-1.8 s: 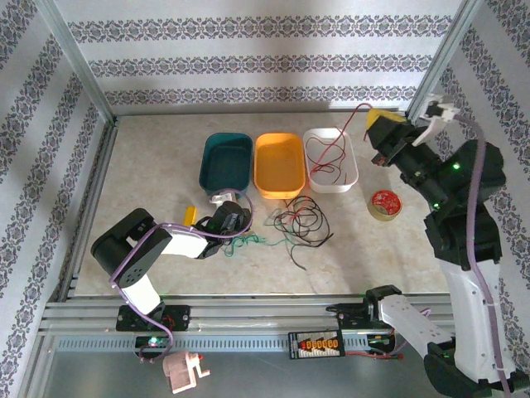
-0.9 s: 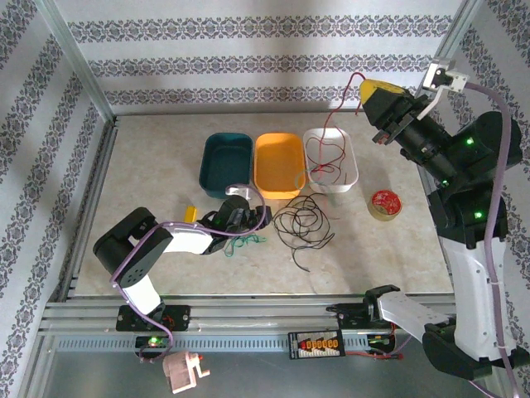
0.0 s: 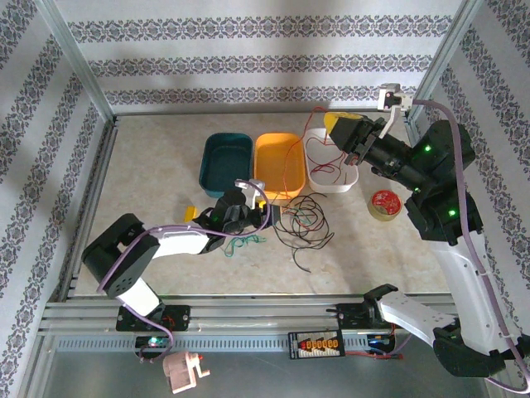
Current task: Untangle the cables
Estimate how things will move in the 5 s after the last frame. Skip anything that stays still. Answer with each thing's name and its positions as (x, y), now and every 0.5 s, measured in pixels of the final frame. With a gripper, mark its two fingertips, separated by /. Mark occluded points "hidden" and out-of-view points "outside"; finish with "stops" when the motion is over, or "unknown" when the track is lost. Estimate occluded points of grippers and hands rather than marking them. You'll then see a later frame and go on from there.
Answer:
red cable: (297, 166) (296, 166) (330, 157) (359, 134) (403, 131) (472, 193) (456, 186) (373, 110) (346, 78) (362, 88) (358, 104)
short green cable: (298, 215) (290, 218) (278, 218) (270, 212) (268, 209) (275, 211) stops
short black cable: (296, 221) (295, 221) (286, 220) (283, 219) stops
robot's left gripper: (267, 203)/(280, 208) (270, 211)/(271, 211) (250, 209)/(250, 209) (246, 213)/(246, 213) stops
robot's right gripper: (326, 117)/(326, 117) (329, 117)/(329, 117) (398, 106)/(398, 106) (466, 79)/(466, 79) outside outside outside outside outside (380, 20)/(380, 20) (396, 1)/(396, 1)

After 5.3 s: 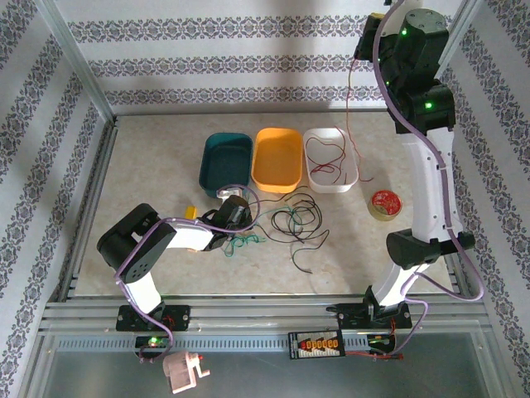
red cable: (352, 114) (356, 83) (329, 121) (318, 147) (330, 154) (328, 160) stops
robot's right gripper: (375, 19)/(375, 19) outside (366, 45)/(366, 45) (382, 102)/(382, 102) (414, 119)/(414, 119) (367, 133)/(367, 133) (336, 158)/(336, 158) (333, 167)/(335, 167) (332, 156)/(343, 162) (266, 211)/(278, 210) (260, 210)/(269, 211)

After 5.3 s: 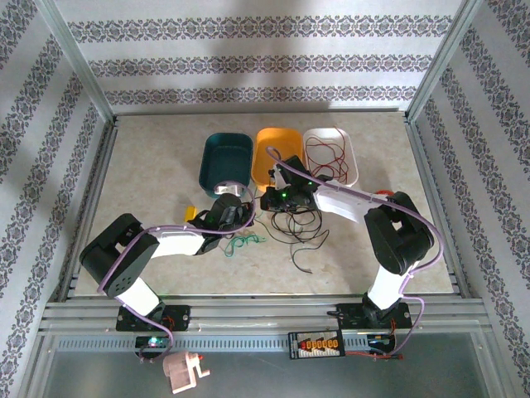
short green cable: (277, 211) (286, 211) (278, 183) (274, 168) (275, 170) (278, 170) stops
long green cable: (243, 242) (243, 242) (243, 242) (243, 242) (243, 242) (243, 242) (243, 241) (243, 241) (241, 233) (241, 228) (245, 220)
robot's left gripper: (251, 207)/(252, 207) (239, 212)/(258, 208) (222, 206)/(243, 200) (216, 207)/(238, 200) (218, 209)/(241, 202) (224, 213)/(248, 213) (221, 235)/(244, 240) (223, 242)/(241, 247) (238, 231)/(241, 232) (245, 222)/(245, 222) (243, 219)/(243, 219)
robot's right gripper: (263, 206)/(263, 206) (275, 209)/(275, 209) (283, 186)/(283, 186) (283, 167)/(283, 167) (277, 161)/(288, 160) (294, 175)/(305, 174) (293, 195)/(304, 194) (292, 195)/(303, 194) (289, 196)/(300, 196) (252, 226)/(262, 223) (248, 223)/(256, 222)

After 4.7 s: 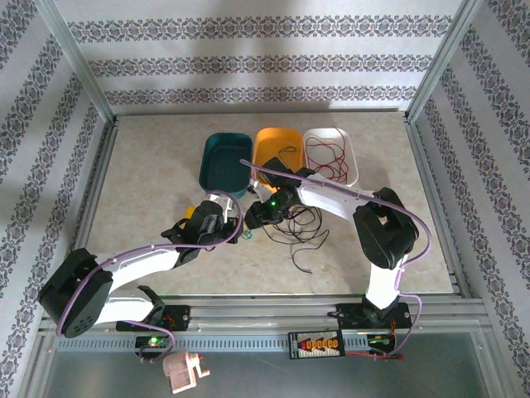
long green cable: (242, 227) (248, 214) (254, 202) (260, 190) (263, 182) (248, 174) (252, 163) (265, 155) (274, 156) stops
robot's left gripper: (243, 223)/(243, 223) (244, 216)/(244, 216) (222, 213)/(222, 213) (213, 204)/(213, 204) (219, 199)/(219, 199) (215, 182)/(215, 182) (229, 165)/(229, 165) (257, 143)/(257, 143) (268, 152)/(269, 152) (272, 161)/(273, 161) (271, 162)/(283, 159)
robot's right gripper: (248, 228)/(258, 226) (250, 221)/(252, 221) (284, 208)/(284, 208) (316, 179)/(316, 179) (319, 166)/(319, 166) (285, 154)/(290, 157) (297, 147)/(306, 152) (315, 169)/(326, 173) (320, 172)/(331, 177) stops

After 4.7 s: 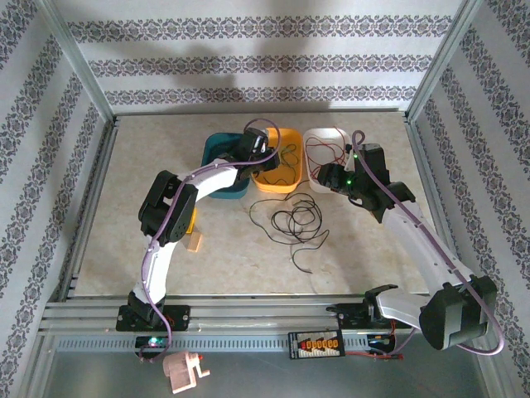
short black cable: (282, 219) (282, 219) (282, 219) (282, 219) (281, 217) (277, 209) (263, 186) (247, 160) (230, 134) (219, 119) (226, 148)
long black cable: (300, 226) (300, 226) (300, 226) (300, 226) (300, 226) (298, 226) (294, 226) (289, 230) (283, 233) (279, 236) (279, 236)
robot's left gripper: (274, 160)/(276, 159) (272, 157)/(286, 153) (265, 148)/(284, 148) (241, 208)/(260, 212) (246, 211)/(256, 212) (259, 188)/(260, 188) (249, 173)/(249, 173) (245, 159)/(245, 159) (228, 140)/(228, 140) (196, 93)/(196, 93) (213, 128)/(213, 128)
robot's right gripper: (321, 174)/(332, 178) (322, 173)/(333, 178) (317, 183)/(328, 186) (300, 215)/(311, 217) (299, 218)/(310, 220) (318, 209)/(329, 213) (328, 202)/(339, 207) stops

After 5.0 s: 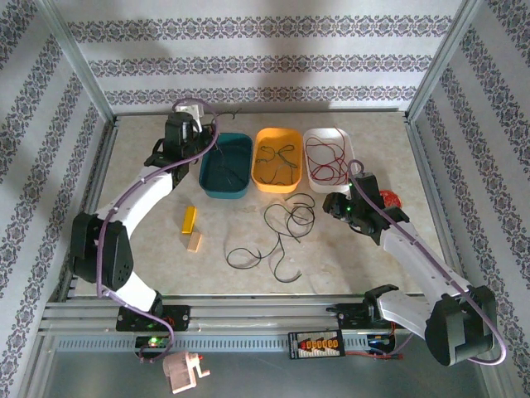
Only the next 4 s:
short black cable: (226, 148) (228, 156) (229, 156) (229, 157) (229, 157) (229, 157) (229, 158) (229, 161) (229, 163)
robot's left gripper: (213, 128)/(213, 128) (214, 155)/(218, 154) (213, 153)/(223, 152) (212, 162)/(223, 162) (210, 148)/(226, 148) (221, 135)/(237, 136) (221, 146)/(237, 147) (218, 164)/(233, 164) (237, 176)/(255, 184)

